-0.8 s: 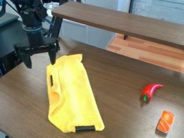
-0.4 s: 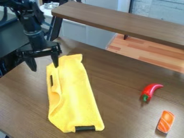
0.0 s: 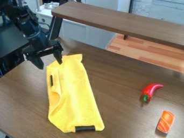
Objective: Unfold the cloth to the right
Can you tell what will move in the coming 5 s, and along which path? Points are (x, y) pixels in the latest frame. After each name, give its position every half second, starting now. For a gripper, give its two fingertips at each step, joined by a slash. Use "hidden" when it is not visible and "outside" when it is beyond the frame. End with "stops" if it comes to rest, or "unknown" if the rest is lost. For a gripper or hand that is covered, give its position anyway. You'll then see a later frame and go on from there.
black robot gripper: (42, 69)/(60, 64) (41, 76)/(59, 71) (41, 83)/(59, 79) (45, 86)/(56, 84) (48, 86)/(52, 85) (54, 81)/(58, 80) (74, 64)/(78, 63) (70, 69)/(80, 68) (66, 75)/(82, 74) (64, 80)/(80, 79) (63, 82)/(78, 82)

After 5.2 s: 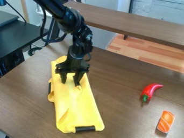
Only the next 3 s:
yellow cloth: (74, 96) (75, 95) (76, 94) (77, 93) stops
black robot gripper: (64, 83)/(77, 84) (72, 84)/(77, 84) (80, 77)/(85, 77) (89, 71)/(93, 71) (102, 70)/(105, 69) (117, 71)/(121, 71) (107, 77)/(113, 77)

